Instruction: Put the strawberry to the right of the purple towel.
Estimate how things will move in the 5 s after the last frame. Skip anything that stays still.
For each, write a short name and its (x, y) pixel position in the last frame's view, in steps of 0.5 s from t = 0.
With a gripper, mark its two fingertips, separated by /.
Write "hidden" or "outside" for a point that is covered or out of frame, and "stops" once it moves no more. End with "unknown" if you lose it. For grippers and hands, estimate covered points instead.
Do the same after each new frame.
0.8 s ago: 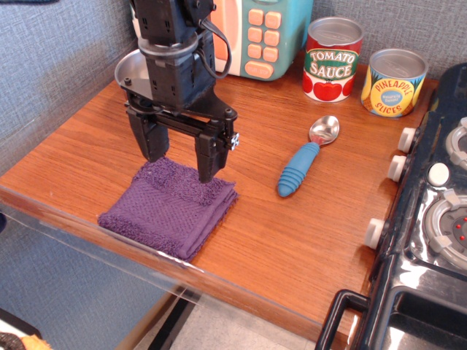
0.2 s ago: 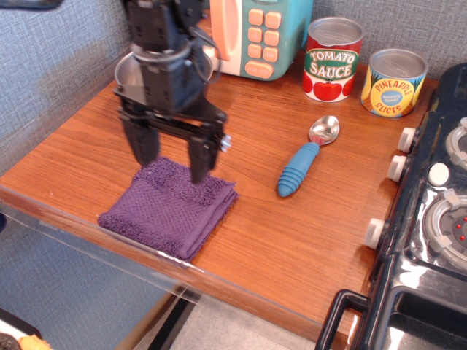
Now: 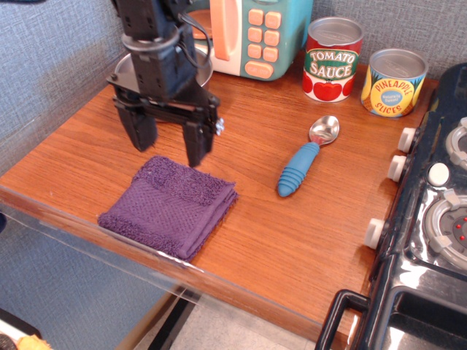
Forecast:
red strawberry: hidden hidden (158, 98) (158, 98) (158, 98) (158, 98) (158, 98) (151, 63) (193, 93) (236, 166) (263, 223)
black robot gripper: (144, 149)/(195, 166) (123, 92)/(173, 103) (116, 63)/(164, 71) (130, 78)/(176, 85) (138, 93)/(182, 99) (137, 98)/(180, 104) (136, 101)/(178, 106) (129, 66)/(172, 73) (169, 95)/(216, 109) (211, 163)/(257, 185) (238, 216)/(280, 245)

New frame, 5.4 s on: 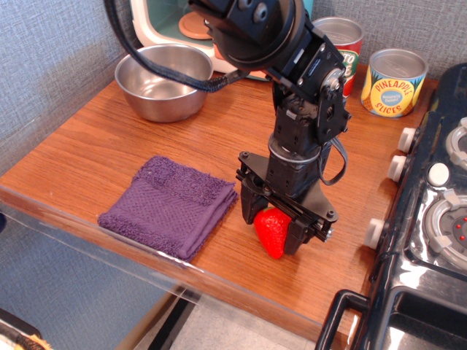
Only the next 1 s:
black robot gripper: (249, 222)/(290, 254) (239, 210)/(286, 244) (209, 137)/(263, 164)

